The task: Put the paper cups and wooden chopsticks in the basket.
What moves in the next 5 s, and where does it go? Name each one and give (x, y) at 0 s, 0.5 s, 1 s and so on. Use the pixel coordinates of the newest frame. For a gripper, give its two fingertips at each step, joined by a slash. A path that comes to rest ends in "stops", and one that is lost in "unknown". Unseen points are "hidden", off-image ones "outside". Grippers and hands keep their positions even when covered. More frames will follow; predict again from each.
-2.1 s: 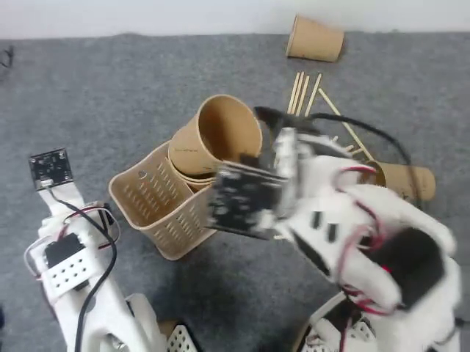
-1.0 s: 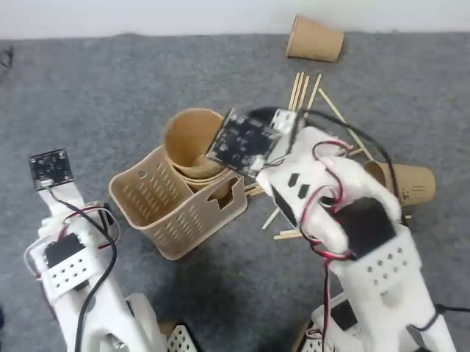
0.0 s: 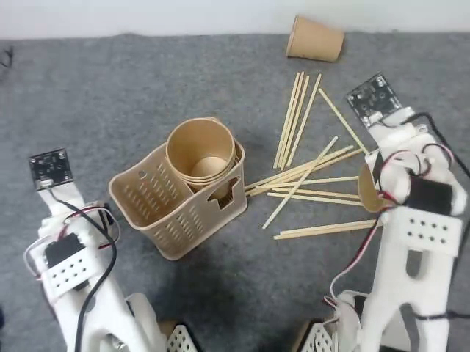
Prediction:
brown paper cup: (396, 186) (395, 185) (395, 184) (396, 185) (396, 191) (391, 165) (336, 133) (233, 142) (206, 144) (200, 143) (199, 146)
right gripper: (376, 187)/(406, 160) (373, 190)/(403, 169) (375, 190)/(402, 175) (381, 189)/(404, 180) (390, 192)/(405, 188) (403, 169)/(415, 166) (360, 137)/(373, 131) (255, 124)/(270, 113) (231, 127)/(244, 116) (230, 132)/(241, 123) (228, 140)/(246, 127)

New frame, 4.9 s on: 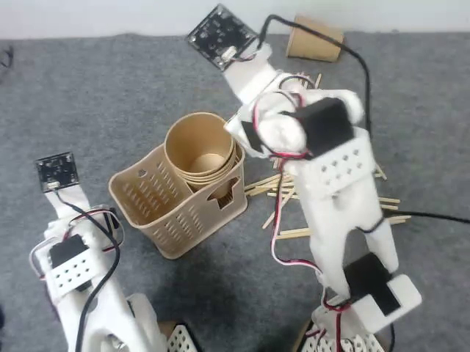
brown paper cup: (201, 151) (196, 154) (197, 153) (209, 153) (209, 153) (187, 134) (179, 127) (184, 126) stops
brown paper cup: (200, 144) (196, 151) (197, 149) (209, 149) (208, 149) (185, 130) (178, 123) (183, 121) stops
stack of brown paper cups: (202, 159) (198, 161) (198, 159) (210, 158) (209, 158) (188, 141) (181, 134) (185, 132) stops
beige plastic basket: (180, 192) (176, 194) (176, 194) (187, 191) (193, 195) (186, 183) (184, 177) (187, 175) stops
left gripper: (102, 213)/(112, 208) (102, 213)/(112, 208) (55, 180)/(67, 175) (101, 141)/(115, 138) (124, 151)/(136, 149) (130, 167)/(141, 165) (123, 164)/(135, 162) (71, 170)/(84, 165) (75, 174)/(87, 168) (95, 176)/(107, 171) (95, 178)/(107, 173)
right gripper: (230, 137)/(247, 125) (222, 150)/(244, 136) (258, 166)/(278, 150) (261, 213)/(278, 200) (246, 199)/(262, 187) (230, 174)/(245, 163) (225, 162)/(240, 151) (326, 146)/(346, 131) (344, 178)/(359, 159) (335, 223)/(343, 199) (329, 246)/(332, 218)

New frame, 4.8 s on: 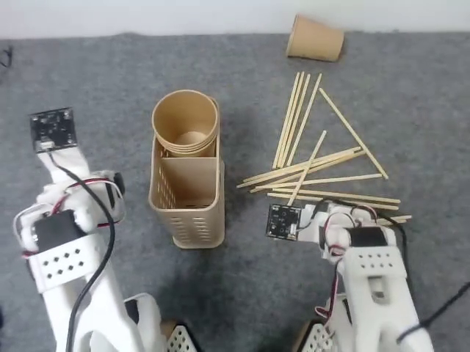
wooden chopstick: (340, 230) (340, 230) (341, 234) (342, 238) (342, 239) (342, 239) (342, 239) (342, 240) hidden hidden hidden
wooden chopstick: (345, 225) (345, 225) (345, 229) (345, 234) (345, 235) (345, 234) (345, 234) (345, 236) hidden hidden hidden
wooden chopstick: (300, 183) (300, 183) (300, 183) (300, 183) (300, 183) (300, 183) (300, 183) (300, 183) (297, 181) (291, 178) (287, 176)
left gripper: (107, 177)/(118, 173) (79, 179)/(90, 173) (71, 179)/(82, 173) (72, 179)/(83, 173) (75, 180)/(86, 174) (76, 180)/(87, 174) (76, 180)/(87, 174) (76, 180)/(87, 174) (79, 180)/(90, 174) (86, 180)/(96, 174) (91, 180)/(101, 174)
right gripper: (329, 249)/(333, 223) (329, 240)/(332, 211) (329, 237)/(331, 208) (328, 235)/(330, 208) (328, 235)/(330, 208) (328, 241)/(330, 215) (328, 247)/(330, 222) (327, 244)/(329, 229) (322, 227)/(326, 218) (315, 201)/(321, 193) (278, 160)/(287, 152)

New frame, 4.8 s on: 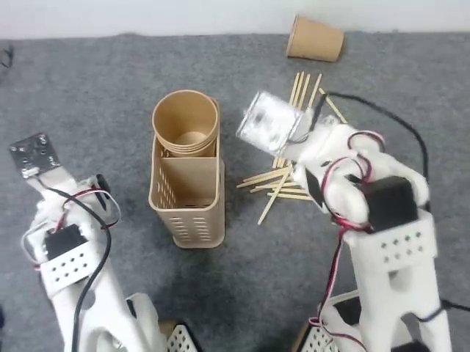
wooden chopstick: hidden hidden (185, 111) (175, 166) (173, 175) stops
wooden chopstick: hidden hidden (176, 96) (144, 130) (167, 164) (174, 170) stops
right gripper: (311, 186)/(319, 177) (228, 121)/(239, 114) (173, 104)/(186, 97) (157, 160)/(175, 148) (159, 175)/(184, 151) (279, 157)/(306, 134) (318, 162)/(336, 138) (330, 173)/(335, 147) (323, 166)/(327, 143) (321, 167)/(324, 148) (320, 169)/(322, 152)

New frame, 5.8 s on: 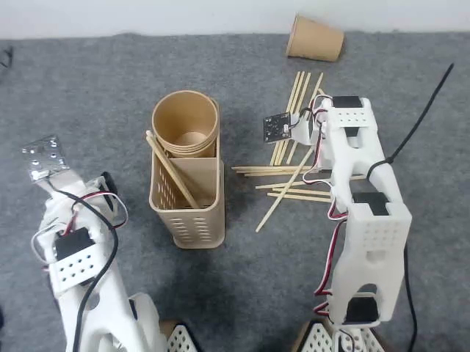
wooden chopstick: (295, 167) (297, 159) (307, 102) (305, 72) (265, 84) (195, 102) (124, 119) (109, 128) (131, 131) (153, 138) (185, 179)
wooden chopstick: (288, 185) (295, 186) (303, 189) (309, 192) stops
left gripper: (95, 177)/(106, 172) (94, 177)/(105, 170) (94, 178)/(105, 172) (95, 178)/(106, 172) (95, 178)/(106, 172) (95, 178)/(106, 172) (95, 178)/(106, 172) (98, 166)/(114, 158) (102, 145)/(127, 134) (110, 119)/(142, 107) (117, 110)/(152, 99)
right gripper: (320, 169)/(322, 154) (327, 161)/(328, 153) (344, 116)/(348, 107) (325, 84)/(333, 76) (264, 90)/(275, 83) (218, 124)/(228, 116) (173, 157)/(180, 149) (163, 173)/(171, 164) (178, 178)/(186, 168) (187, 180)/(195, 171) (191, 183)/(213, 159)

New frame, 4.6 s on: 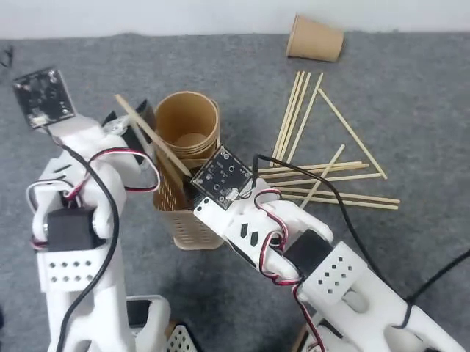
wooden chopstick: (158, 141) (192, 188) (200, 203) stops
wooden chopstick: (309, 195) (309, 195) (309, 195) (309, 195) (309, 195) (309, 195) (314, 197) (318, 198) (305, 151) (293, 103) (230, 78)
left gripper: (113, 111)/(146, 100) (117, 110)/(153, 99) (88, 131)/(121, 118) (72, 178)/(98, 161) (68, 191)/(91, 172) (76, 191)/(99, 173) stops
right gripper: (187, 180)/(195, 171) (192, 184)/(218, 156) (248, 147)/(286, 117) (332, 95)/(380, 76) (332, 154)/(359, 135) (315, 183)/(340, 166) (319, 179)/(336, 169) (322, 175)/(331, 173) (304, 134)/(314, 132) (285, 94)/(297, 91) (219, 74)/(232, 68)

